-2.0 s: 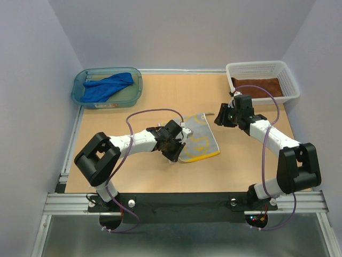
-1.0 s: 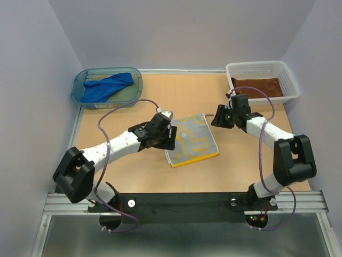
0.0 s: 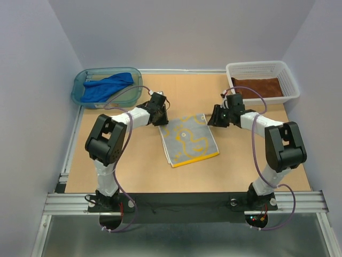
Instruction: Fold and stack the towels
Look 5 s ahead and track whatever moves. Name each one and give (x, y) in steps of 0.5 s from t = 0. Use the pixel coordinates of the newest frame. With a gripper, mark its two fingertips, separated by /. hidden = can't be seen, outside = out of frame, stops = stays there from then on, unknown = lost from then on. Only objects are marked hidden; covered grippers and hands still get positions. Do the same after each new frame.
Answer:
grey and yellow duck towel: (189, 140) (185, 134) (183, 133) (183, 134) (183, 134) (183, 134) (183, 134) (183, 134) (183, 134) (183, 133) (181, 131)
robot's left gripper: (162, 123)/(167, 122) (165, 107)/(169, 106) (151, 116)/(163, 113) (143, 154)/(155, 149) (151, 158)/(163, 154) (153, 160)/(164, 156) (158, 159)/(166, 155) (161, 158)/(168, 154) (164, 156)/(167, 155) (162, 153)/(163, 153) (153, 107)/(154, 106)
robot's right gripper: (207, 123)/(212, 124) (211, 127)/(216, 128) (211, 138)/(216, 140) (207, 148)/(212, 150) (207, 148)/(209, 149) (208, 148)/(208, 149) (208, 148)/(208, 148) (208, 147)/(208, 148) (208, 147)/(208, 148) (207, 145)/(208, 146) (201, 107)/(202, 108)

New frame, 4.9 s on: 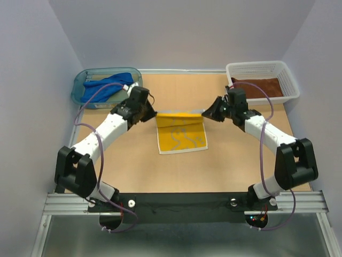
grey and yellow duck towel: (181, 132) (181, 121) (181, 121) (181, 127) (182, 129) (182, 130) (182, 132) (183, 133) (183, 136) stops
robot's left gripper: (154, 114)/(156, 114) (153, 86)/(154, 85) (153, 89)/(154, 89) (155, 117)/(156, 117) (158, 135)/(159, 135) (160, 147)/(161, 147) (160, 149)/(161, 149) (159, 144)/(161, 144) (159, 155)/(160, 155) (158, 155)/(161, 155) (154, 142)/(164, 140)
robot's right gripper: (202, 113)/(203, 114) (202, 81)/(202, 81) (201, 86)/(202, 86) (204, 112)/(205, 112) (207, 129)/(207, 130) (208, 140)/(208, 140) (208, 144)/(209, 144) (208, 140)/(209, 140) (209, 154)/(209, 154) (208, 152)/(212, 154) (208, 130)/(213, 132)

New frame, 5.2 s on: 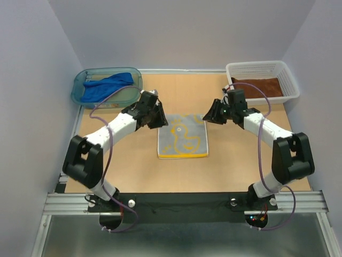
robot's left gripper: (161, 125)/(168, 124) (161, 119)/(162, 118) (158, 121)/(161, 120) (140, 111)/(157, 111) (138, 117)/(154, 119) (140, 115)/(155, 118) (152, 113)/(162, 116) (156, 115)/(164, 117) (157, 115)/(163, 117) (157, 117)/(161, 118) (159, 117)/(159, 117)
robot's right gripper: (202, 118)/(206, 120) (194, 113)/(197, 114) (201, 112)/(204, 114) (201, 102)/(207, 100) (198, 116)/(203, 113) (200, 116)/(202, 114) (202, 115)/(202, 115) stops

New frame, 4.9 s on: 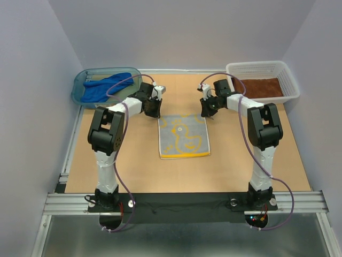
grey and yellow duck towel: (184, 137) (185, 135) (186, 134) (188, 137) (188, 141) (188, 143) (189, 144) (189, 145) (189, 145) (189, 146) (189, 150)
robot's left gripper: (159, 117)/(159, 117) (160, 116)/(160, 116) (158, 113)/(158, 113) (162, 128)/(162, 128) (162, 139)/(162, 139) (163, 145)/(163, 145) (164, 147)/(164, 147) (163, 152)/(164, 152) (160, 146)/(171, 147) (166, 152)/(171, 153) (162, 161)/(167, 161)
robot's right gripper: (203, 115)/(203, 115) (205, 113)/(205, 113) (206, 107)/(206, 107) (208, 115)/(209, 115) (210, 132)/(210, 132) (210, 135)/(210, 135) (210, 133)/(210, 133) (211, 139)/(212, 138) (203, 135)/(208, 134) (203, 148)/(207, 147) (206, 155)/(210, 155)

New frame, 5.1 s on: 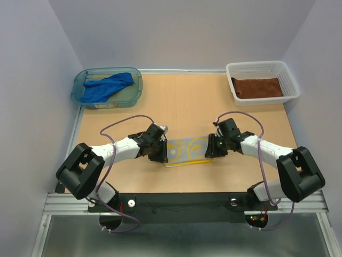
grey and yellow duck towel: (189, 151) (185, 148) (182, 146) (182, 146) (182, 146) (182, 146) (183, 144) (183, 143) (184, 143) (184, 142) (187, 136)
robot's left gripper: (162, 161)/(167, 161) (156, 148)/(161, 148) (145, 137)/(160, 138) (186, 149)/(197, 160) (199, 157)/(204, 168) (196, 162)/(198, 166) (198, 160)/(198, 161) (200, 154)/(201, 155) (201, 151)/(202, 152) (201, 152)/(202, 153) (196, 145)/(207, 155)
robot's right gripper: (206, 155)/(211, 155) (212, 154)/(216, 154) (207, 145)/(217, 146) (223, 137)/(237, 145) (221, 140)/(235, 148) (220, 142)/(233, 149) (212, 143)/(222, 153) (208, 140)/(214, 152) (204, 137)/(209, 150) (195, 139)/(199, 149) (198, 141)/(198, 141)

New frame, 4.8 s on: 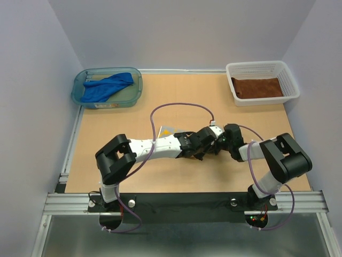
grey and yellow duck towel: (184, 142) (191, 127) (218, 100) (239, 84) (245, 84) (249, 85) (253, 87) stops
robot's left gripper: (199, 150)/(203, 154) (172, 120)/(187, 126) (132, 117)/(149, 118) (132, 117)/(149, 118) (132, 119)/(149, 120) (133, 120)/(149, 121) (133, 121)/(150, 122) (134, 121)/(150, 123) (123, 104)/(141, 103) (98, 87)/(114, 81) (104, 92)/(116, 87)
robot's right gripper: (198, 143)/(198, 144) (203, 120)/(204, 120) (220, 87)/(221, 87) (257, 71)/(258, 71) (257, 78)/(258, 78) (261, 77)/(262, 76) (263, 78)/(264, 77) (266, 87)/(275, 86) (267, 75)/(286, 80) (232, 91)/(248, 95) (220, 98)/(235, 100)

